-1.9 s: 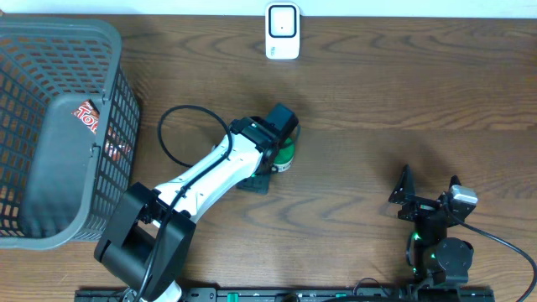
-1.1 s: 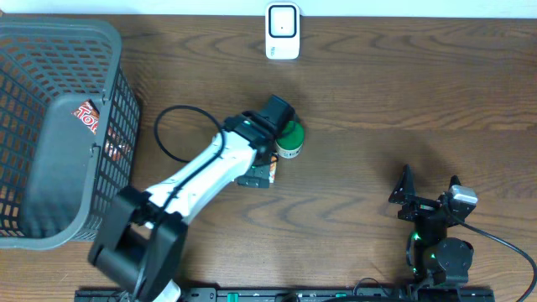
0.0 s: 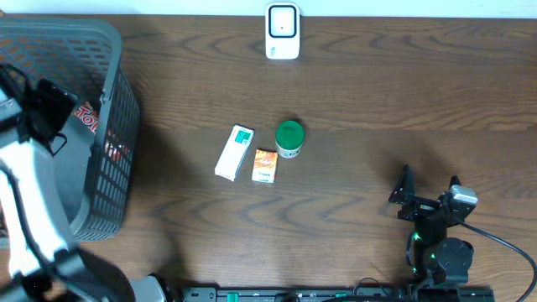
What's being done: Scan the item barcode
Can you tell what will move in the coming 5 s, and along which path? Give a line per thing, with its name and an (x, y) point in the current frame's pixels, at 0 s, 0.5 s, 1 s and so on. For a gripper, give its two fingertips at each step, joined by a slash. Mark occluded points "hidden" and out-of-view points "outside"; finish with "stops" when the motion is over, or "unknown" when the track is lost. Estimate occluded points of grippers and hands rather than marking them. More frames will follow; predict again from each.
red candy bar: (102, 133) (102, 133) (102, 134) (79, 135) (134, 131) (247, 124) (319, 152) (344, 171) (353, 180) (354, 188) (351, 197)
robot's left gripper: (42, 135)/(64, 96) (71, 129)/(94, 97) (89, 140)/(108, 116) (92, 138)/(93, 136) (23, 101)/(24, 99) (254, 118)/(255, 118) (333, 148)/(334, 148) (358, 169)/(359, 169) (352, 174)/(365, 166) (367, 146)/(382, 130) (341, 113)/(358, 100)

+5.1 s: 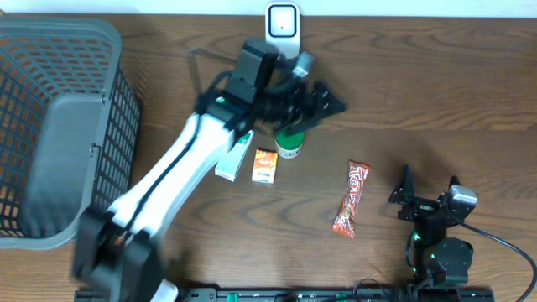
robot's left gripper: (316, 122)/(342, 108) (144, 51)/(202, 50) (36, 47)/(113, 45) outside/(19, 166) outside/(14, 190) outside outside outside/(17, 214) (46, 172)/(95, 152) (70, 165)/(112, 150) (76, 164)/(116, 152)
robot's right gripper: (407, 165)/(450, 175) (407, 165)/(450, 175) (407, 165)/(450, 175) (407, 165)/(450, 175) (385, 175)/(428, 176) (398, 189)/(450, 179) (404, 194)/(462, 179) (409, 177)/(470, 164) (399, 176)/(460, 152) (368, 172)/(413, 141) (367, 186)/(408, 183)

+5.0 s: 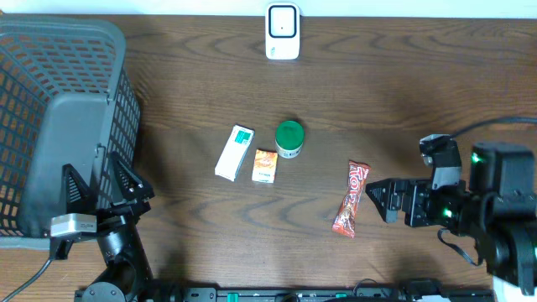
red candy bar: (351, 199) (351, 199) (351, 199) (351, 199) (351, 199) (351, 199) (344, 194) (325, 182) (302, 170) (294, 174) (301, 180)
robot's left gripper: (76, 164)/(116, 152) (85, 162)/(126, 152) (86, 161)/(130, 152) (93, 154)/(144, 148) (147, 157)/(189, 164) (156, 164)/(195, 169) (158, 168)/(196, 173) stops
robot's right gripper: (367, 186)/(408, 183) (332, 214)/(363, 218) (325, 218)/(360, 225) (321, 213)/(361, 222) (323, 209)/(362, 217) (334, 224)/(359, 230) (339, 217)/(339, 217) (296, 193)/(297, 193) (294, 190)/(294, 190) (297, 188)/(297, 189) (307, 186)/(307, 187)

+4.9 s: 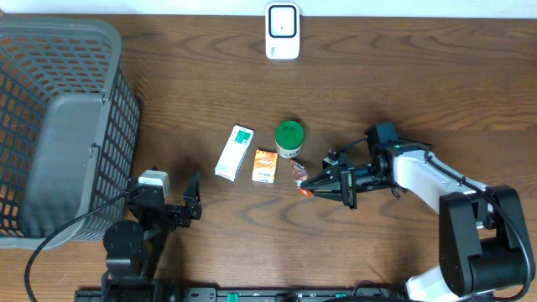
red candy bar: (300, 178) (305, 187) (305, 187) (304, 187) (312, 195) (320, 203) (343, 200) hidden hidden (346, 118) (336, 141)
robot's right gripper: (304, 188)/(304, 188) (335, 154)/(335, 186) (337, 164)/(353, 192) (317, 159)/(336, 177) (307, 150)/(321, 163) (310, 166)/(310, 166) (372, 161)/(372, 161) (418, 115)/(418, 115) (367, 87)/(367, 87) (318, 100)/(318, 100) (305, 122)/(305, 122)

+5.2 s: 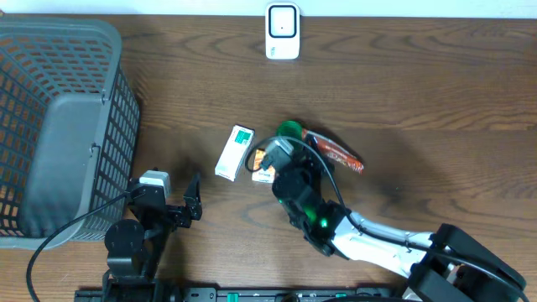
red candy bar: (332, 150) (334, 164) (338, 173) (338, 173) (338, 173) (338, 173) (338, 173) (337, 173) (345, 164) stops
robot's right gripper: (307, 138)/(307, 138) (285, 158)/(296, 148) (260, 185)/(291, 168) (265, 220)/(300, 197) (293, 208)/(333, 200) (323, 182)/(326, 182) (318, 174)/(318, 174) (326, 162)/(326, 162) (322, 164)/(322, 164) (322, 153)/(322, 153) (341, 148)/(341, 148)

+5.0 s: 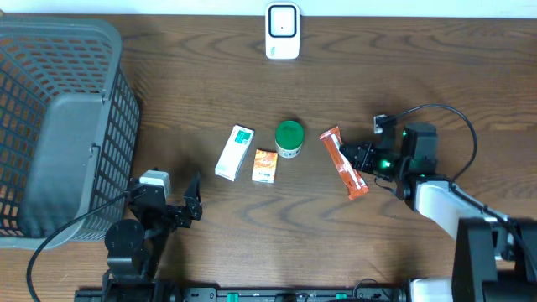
red candy bar: (343, 163) (343, 159) (342, 158) (342, 160) (342, 162) (341, 163) (335, 163) (333, 163) (336, 164) (341, 177) (331, 192)
robot's right gripper: (341, 148)/(341, 148) (342, 149)/(342, 149) (336, 154)/(351, 158) (348, 166)/(377, 168) (343, 160)/(366, 160) (338, 167)/(358, 167) (319, 178)/(340, 175) (324, 172)/(341, 174) (334, 170)/(334, 170) (346, 182)/(346, 182) (329, 197)/(346, 190)

